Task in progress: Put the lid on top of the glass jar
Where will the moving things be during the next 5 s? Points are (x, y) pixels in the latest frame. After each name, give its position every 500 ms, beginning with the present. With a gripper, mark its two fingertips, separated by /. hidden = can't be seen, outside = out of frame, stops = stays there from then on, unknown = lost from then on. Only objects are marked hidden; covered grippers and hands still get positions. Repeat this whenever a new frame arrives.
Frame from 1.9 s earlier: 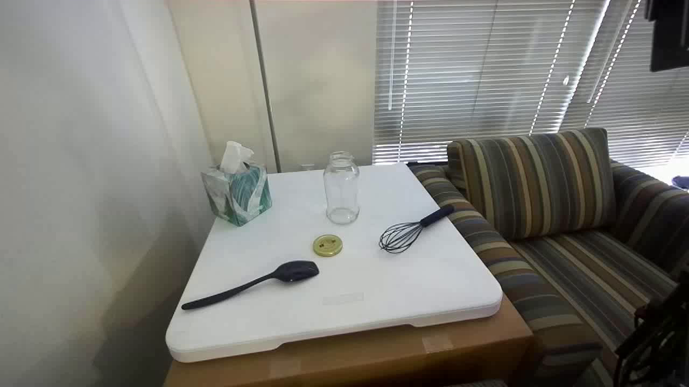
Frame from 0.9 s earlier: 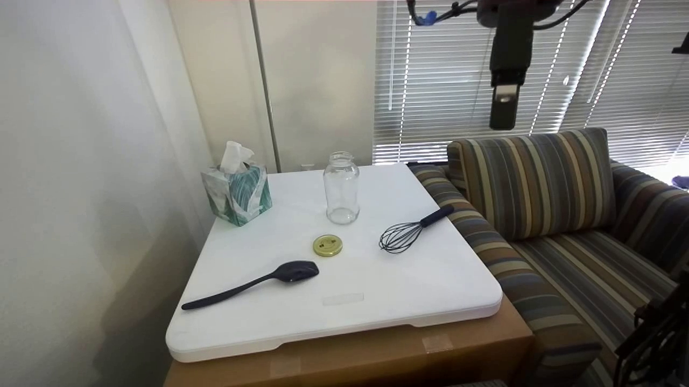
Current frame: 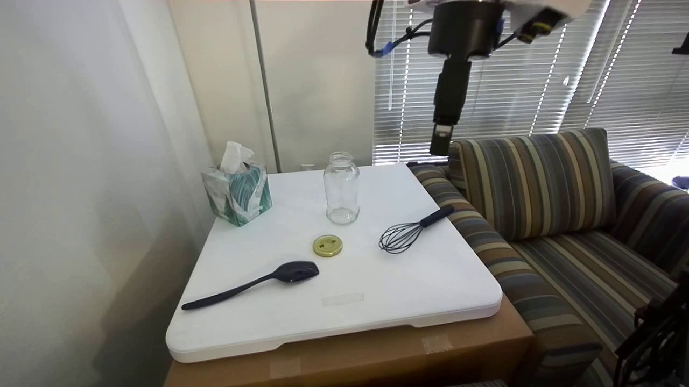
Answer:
gripper: (439, 140)/(439, 152) (386, 165)/(389, 182) (374, 169)/(380, 192) (344, 173)/(351, 198) (319, 167)/(323, 191) (310, 188)/(313, 213) (308, 201)/(313, 228) (311, 211)/(317, 238) (317, 224)/(323, 253) (323, 229)/(328, 259) (333, 229)/(335, 259)

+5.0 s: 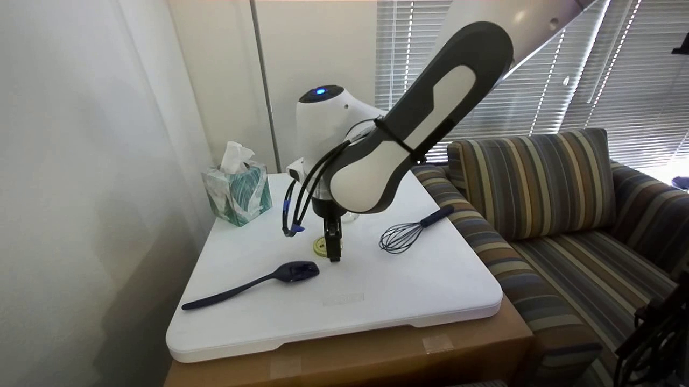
gold jar lid: (327, 245) (327, 244) (326, 244) (326, 244) (326, 244) (326, 243) (326, 243) (325, 245) (321, 241) (312, 227) (298, 200)
gripper: (333, 229)/(335, 259) (335, 225)/(335, 253) (330, 225)/(327, 253) (326, 231)/(322, 259) (325, 231)/(320, 259) (326, 224)/(317, 251) (327, 229)/(317, 255) (323, 236)/(314, 255) (323, 235)/(314, 254) (311, 217)/(301, 236) (296, 190)/(285, 209)

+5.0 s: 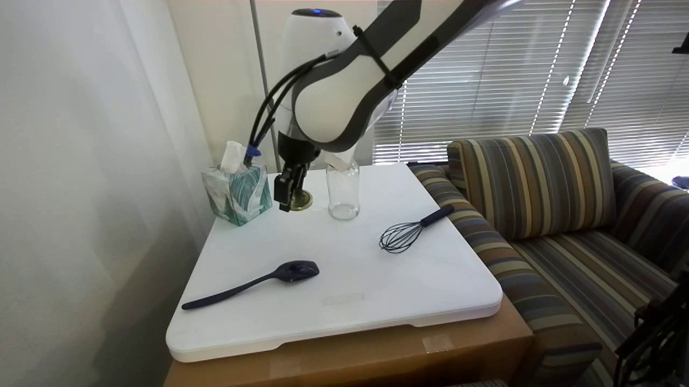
gold jar lid: (298, 200) (297, 168) (310, 148) (321, 142) (330, 144) (339, 147) (344, 149) (346, 152) (345, 154) stops
gripper: (296, 190)/(285, 209) (294, 157)/(285, 176) (306, 133)/(297, 152) (322, 127)/(313, 145) (338, 127)/(328, 142) (341, 138)/(330, 150) (342, 143)/(332, 155) (346, 146)/(336, 159) stops

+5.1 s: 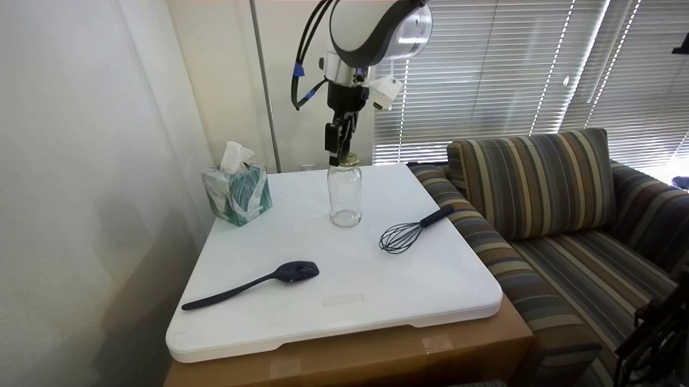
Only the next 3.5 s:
gold jar lid: (346, 159) (354, 163) (359, 165) stops
clear glass jar: (344, 191) (352, 196) (357, 198) stops
gripper: (344, 153)/(335, 165) (352, 158)/(344, 169) (355, 158)/(350, 173) (355, 160)/(351, 176) (358, 172)/(354, 193) (355, 163)/(349, 183) (340, 144)/(329, 160) (327, 115)/(314, 128)

